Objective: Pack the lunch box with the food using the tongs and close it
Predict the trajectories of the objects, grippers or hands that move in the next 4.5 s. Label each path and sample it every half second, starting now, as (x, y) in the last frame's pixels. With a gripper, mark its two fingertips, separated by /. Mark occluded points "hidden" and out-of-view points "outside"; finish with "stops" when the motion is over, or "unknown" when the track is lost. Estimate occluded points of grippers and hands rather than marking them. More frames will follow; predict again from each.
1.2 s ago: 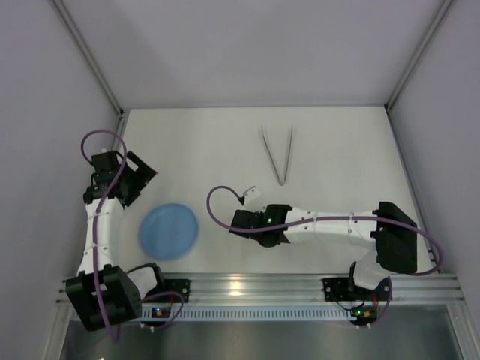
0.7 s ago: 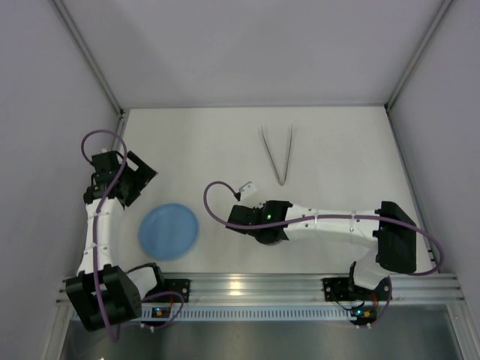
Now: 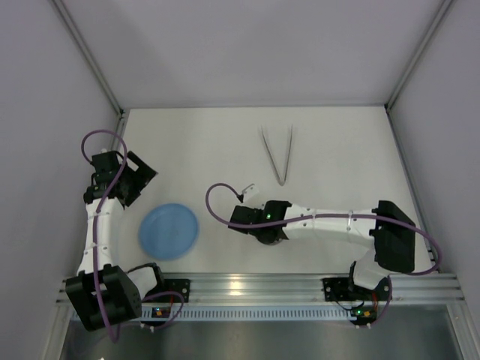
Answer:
robot's left gripper: (140, 192)/(157, 173) (140, 193)/(157, 173) (141, 193)/(157, 173) (141, 194)/(157, 174) (141, 194)/(157, 174) (141, 194)/(157, 174) (142, 193)/(158, 174) (142, 193)/(158, 174) (142, 193)/(159, 174) (171, 176)/(193, 165)
robot's right gripper: (273, 228)/(273, 228) (274, 228)/(274, 228) (273, 228)/(273, 228) (271, 227)/(274, 225) (268, 224)/(272, 221) (263, 221)/(270, 218) (264, 222)/(277, 217) (267, 225)/(281, 219) (261, 222)/(279, 214) (279, 165)/(307, 160)

